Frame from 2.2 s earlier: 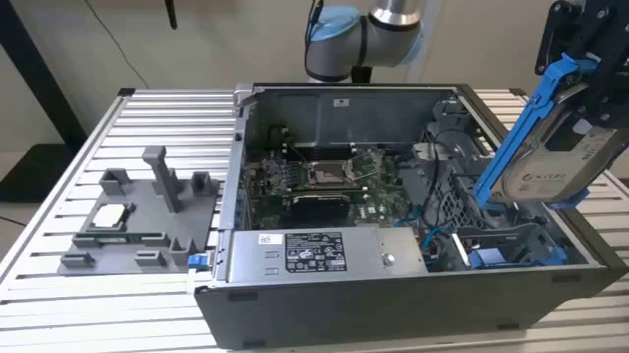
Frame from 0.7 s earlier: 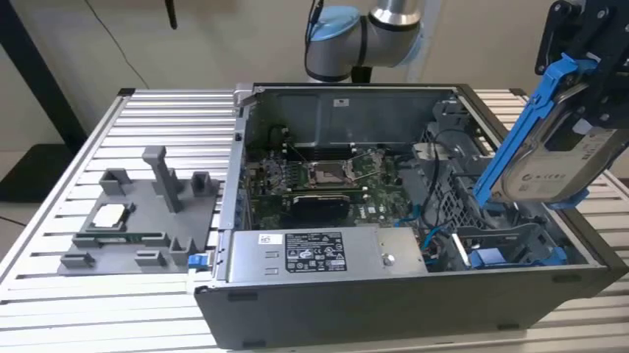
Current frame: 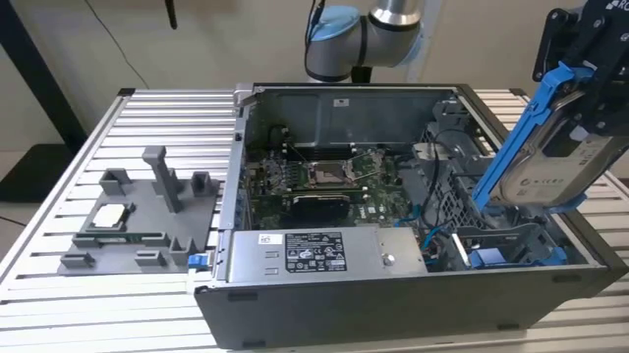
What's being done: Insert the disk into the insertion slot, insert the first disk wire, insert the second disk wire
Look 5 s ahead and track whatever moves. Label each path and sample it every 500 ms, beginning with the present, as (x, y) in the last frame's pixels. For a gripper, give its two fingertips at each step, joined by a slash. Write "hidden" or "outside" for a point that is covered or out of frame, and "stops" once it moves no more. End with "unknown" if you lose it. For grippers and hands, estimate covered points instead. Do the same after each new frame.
hard disk in blue caddy: (560, 149) (558, 154) (555, 160) (551, 166) (546, 173) (541, 180) (538, 185) (534, 190) (530, 194) (527, 199) (524, 202)
gripper: (539, 136)/(554, 152) (538, 142)/(553, 158) (537, 148)/(552, 163) (536, 154)/(550, 170) (534, 160)/(548, 176) (530, 166)/(544, 182) (527, 172)/(541, 188) (524, 177)/(537, 194) (521, 181)/(534, 198) (519, 184)/(532, 201) (518, 187)/(530, 203)

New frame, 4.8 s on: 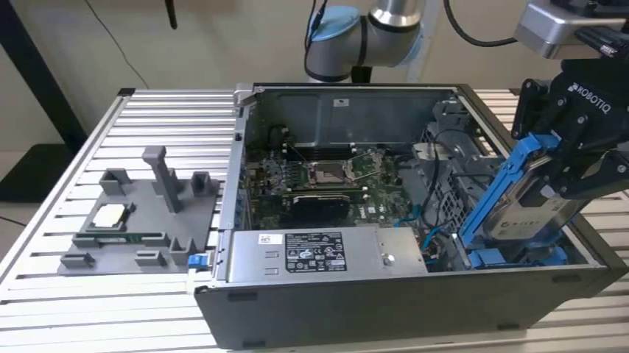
hard disk in blue caddy: (525, 201) (523, 203) (520, 207) (518, 211) (515, 216) (512, 223) (506, 233) (501, 244) (495, 254) (490, 263) (490, 263)
gripper: (519, 186)/(531, 202) (516, 188)/(528, 204) (514, 190)/(526, 206) (510, 194)/(522, 211) (506, 199)/(517, 216) (504, 203)/(514, 219) (503, 198)/(518, 220) (509, 189)/(524, 211) (506, 183)/(521, 204) (505, 177)/(519, 198) (503, 173)/(516, 194)

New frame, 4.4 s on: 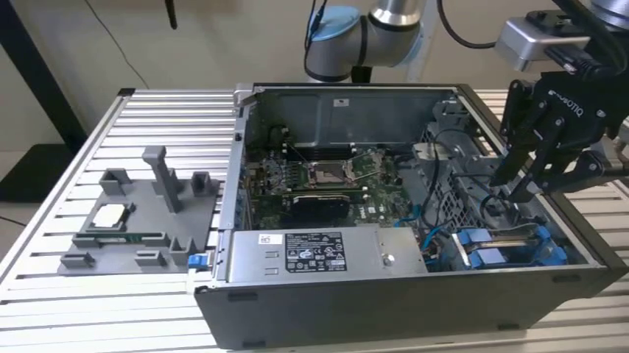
gripper: (505, 178)/(519, 199) (503, 174)/(517, 194) (501, 172)/(514, 192) (498, 170)/(511, 189) (496, 169)/(508, 188) (497, 171)/(505, 184) (498, 174)/(503, 182) (499, 176)/(503, 182) (502, 179)/(506, 185) (506, 184)/(510, 190) (511, 191)/(515, 197)

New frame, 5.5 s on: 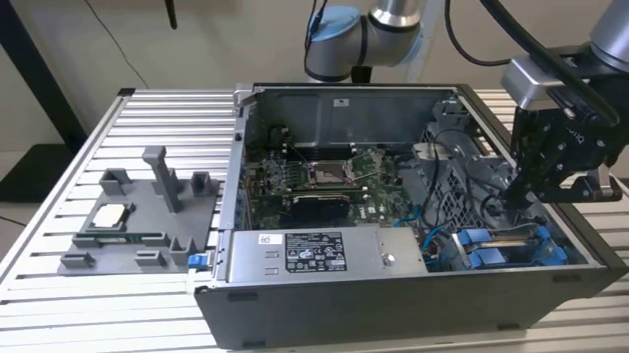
gripper: (515, 197)/(519, 203) (517, 201)/(521, 207) (519, 204)/(523, 210) (521, 206)/(525, 213) (523, 210)/(527, 216) (524, 214)/(528, 221) (523, 218)/(527, 224) stops

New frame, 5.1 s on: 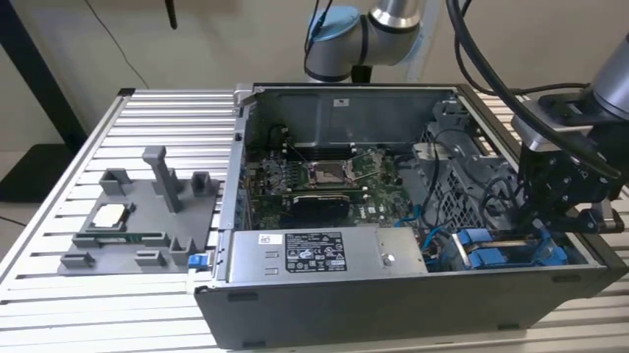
gripper: (523, 222)/(527, 229) (522, 224)/(526, 231) (520, 227)/(524, 233) (520, 223)/(527, 234) (524, 217)/(531, 228) (528, 211)/(536, 223) (532, 207)/(539, 218) (536, 200)/(544, 212) (533, 194)/(541, 206) (528, 187)/(535, 198) (525, 182)/(532, 193)

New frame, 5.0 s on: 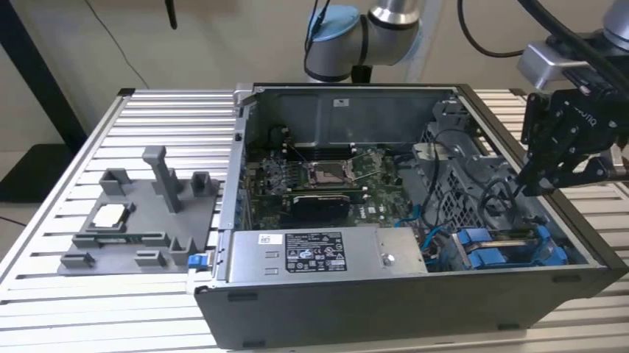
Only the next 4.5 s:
gripper: (525, 182)/(532, 193) (531, 181)/(538, 191) (538, 179)/(546, 190) (544, 178)/(552, 189) (549, 178)/(557, 188) (550, 179)/(556, 188) (551, 182)/(554, 186) (552, 180)/(554, 184) (547, 179)/(550, 182) (539, 179)/(542, 182)

